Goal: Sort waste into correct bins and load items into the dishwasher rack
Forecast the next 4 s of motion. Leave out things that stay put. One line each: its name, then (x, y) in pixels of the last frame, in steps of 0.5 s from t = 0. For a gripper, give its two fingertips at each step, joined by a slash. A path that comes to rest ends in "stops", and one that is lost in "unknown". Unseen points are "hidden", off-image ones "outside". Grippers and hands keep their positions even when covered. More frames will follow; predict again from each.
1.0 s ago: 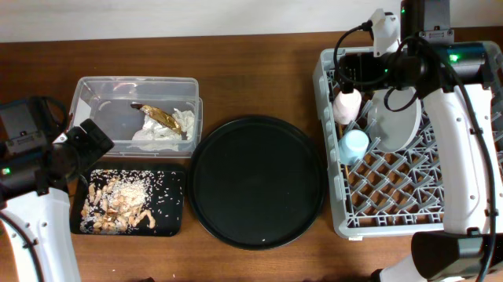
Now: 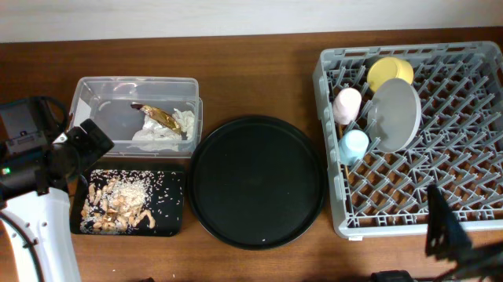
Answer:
robot's left gripper: (65, 170)/(101, 138) (65, 170)/(101, 138) (65, 170)/(101, 138) (65, 170)/(101, 138) (76, 164)/(114, 136) (128, 181)/(172, 170) (134, 173)/(171, 170) (132, 181)/(172, 178) (130, 179)/(173, 180)
robot's right gripper: (429, 178)/outside (379, 167)/(435, 157) (349, 172)/(391, 165) stops

